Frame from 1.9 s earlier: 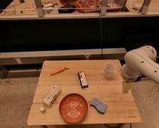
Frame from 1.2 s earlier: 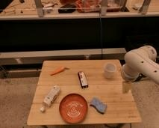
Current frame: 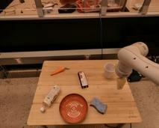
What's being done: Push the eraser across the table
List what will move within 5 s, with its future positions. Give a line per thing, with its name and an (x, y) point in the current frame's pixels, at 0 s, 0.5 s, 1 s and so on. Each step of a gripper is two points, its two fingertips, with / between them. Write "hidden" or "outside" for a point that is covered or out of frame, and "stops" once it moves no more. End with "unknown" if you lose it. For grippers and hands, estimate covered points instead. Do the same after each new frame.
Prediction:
robot's right gripper: (117, 88)/(113, 71) (115, 87)/(110, 70) (110, 87)/(105, 70) (105, 87)/(99, 70) (101, 87)/(95, 71) (98, 86)/(92, 71) (96, 86)/(90, 71) (96, 85)/(89, 70) (95, 84)/(89, 70) stops

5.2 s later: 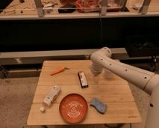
black eraser with white label: (83, 80) (83, 80) (83, 80) (83, 80) (83, 80) (83, 80) (83, 80) (83, 80) (83, 80) (82, 80) (80, 81)
robot's right gripper: (95, 84)/(88, 70) (94, 85)/(88, 71) (94, 85)/(88, 72) (93, 86)/(87, 72) (92, 85)/(87, 75) (90, 84)/(86, 77) (87, 79)/(86, 78) (87, 78)/(86, 77) (86, 78)/(85, 77) (85, 78)/(84, 78) (82, 79)/(82, 79)

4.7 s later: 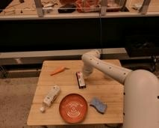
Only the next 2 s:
black eraser with white label: (81, 80) (79, 81) (77, 81) (74, 82) (71, 83)
robot's right gripper: (84, 79)/(83, 78) (81, 80)/(81, 79) (79, 80)/(79, 79) (77, 81)/(77, 80) (74, 82)/(74, 81)

